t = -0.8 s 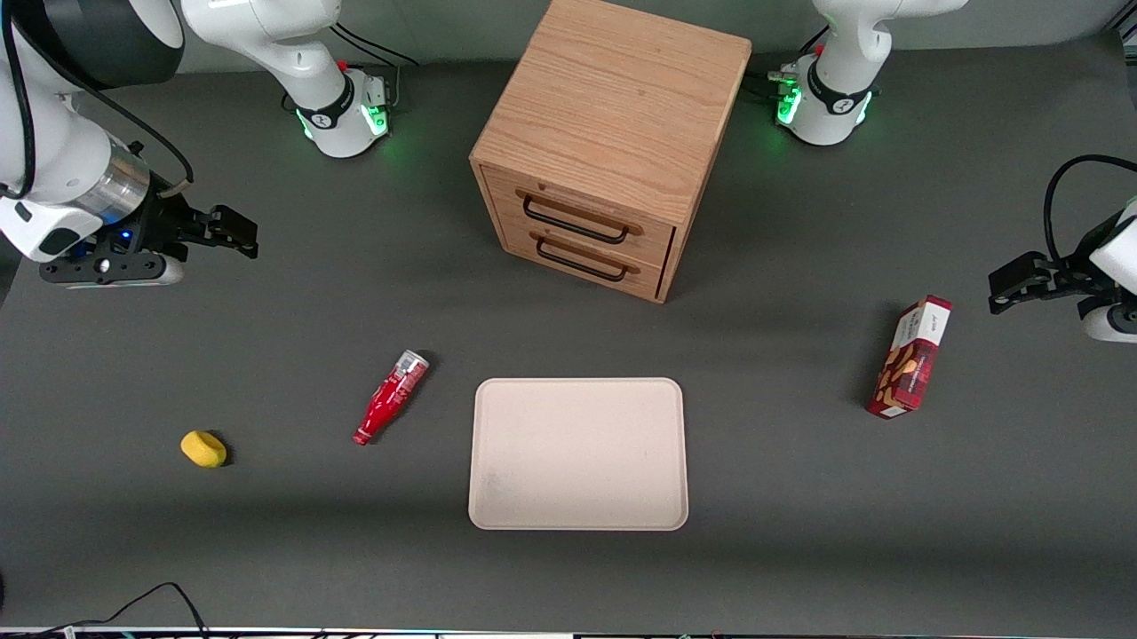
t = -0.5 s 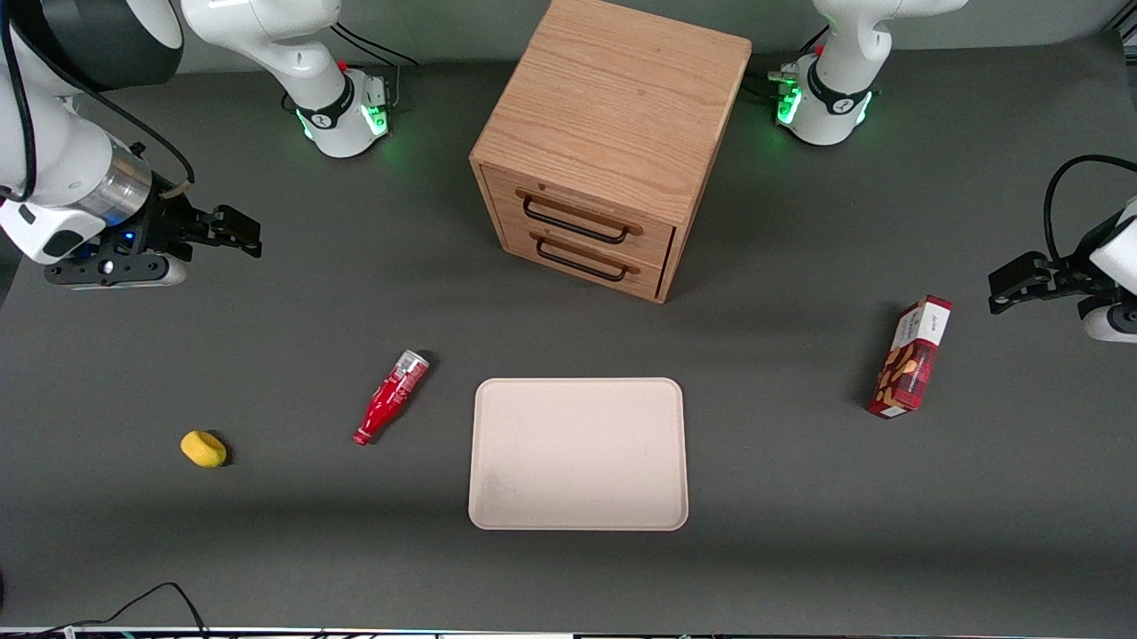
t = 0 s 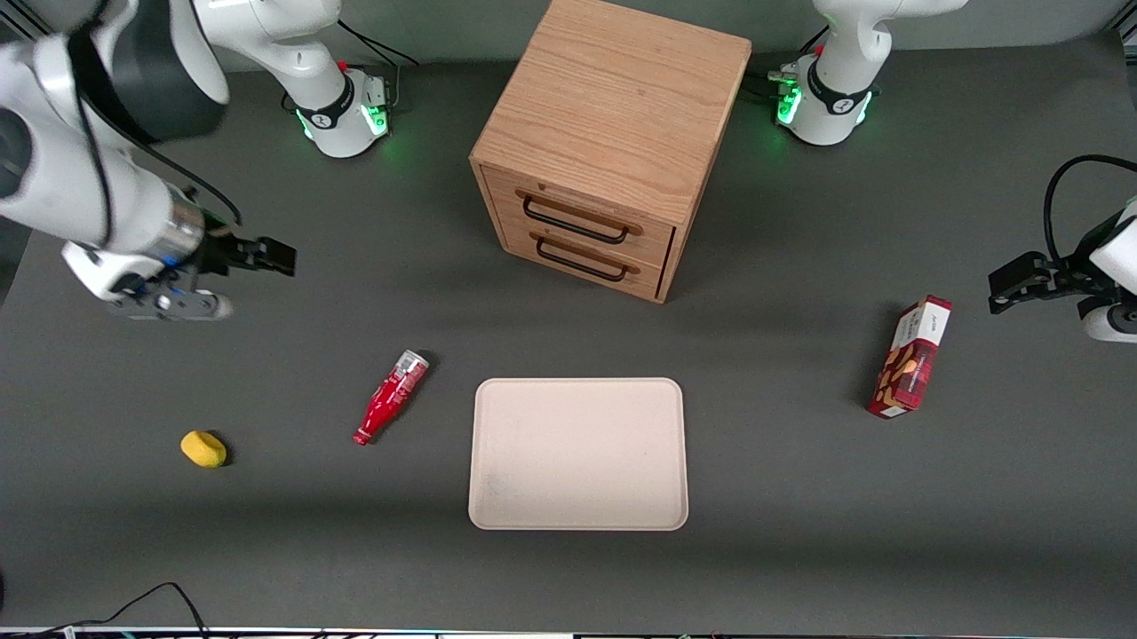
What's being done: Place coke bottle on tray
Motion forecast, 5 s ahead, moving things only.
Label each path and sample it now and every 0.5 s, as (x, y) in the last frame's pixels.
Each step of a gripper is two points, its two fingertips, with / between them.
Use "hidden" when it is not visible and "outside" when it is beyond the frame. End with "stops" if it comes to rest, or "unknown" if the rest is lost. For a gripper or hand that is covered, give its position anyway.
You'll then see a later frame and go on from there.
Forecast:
red coke bottle: (393, 394) (393, 394) (393, 394) (393, 394) (393, 396) (393, 398) (377, 389) (352, 376) (327, 362) (352, 376) (456, 424)
gripper: (231, 270)/(291, 271) (306, 337)/(356, 350) (354, 372)/(394, 392) (377, 381)/(415, 402) (377, 383)/(414, 403) (385, 389)/(407, 402) (384, 391)/(405, 404) (350, 381)/(374, 395) (321, 354)/(348, 371) (342, 365)/(371, 382) (456, 416)/(485, 426)

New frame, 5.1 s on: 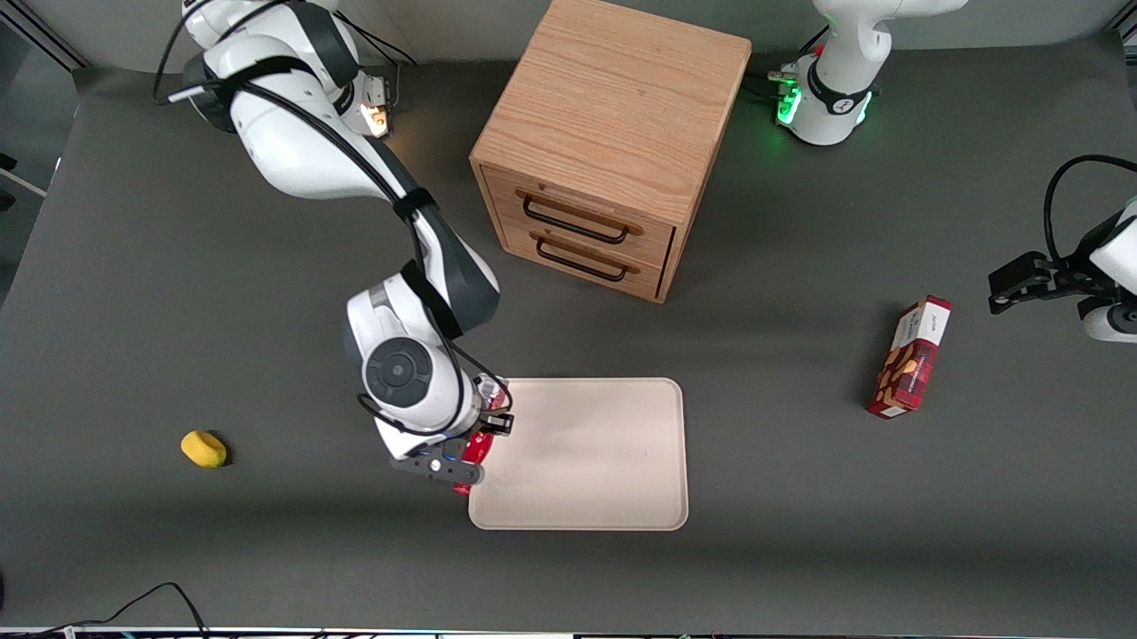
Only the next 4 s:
gripper: (466, 422)/(495, 429) (474, 440)/(503, 439) (478, 445)/(506, 443) (476, 447)/(512, 444) (469, 447)/(517, 445) (468, 450)/(517, 447) (423, 401)/(479, 399) (330, 313)/(391, 314) (220, 255)/(284, 257)

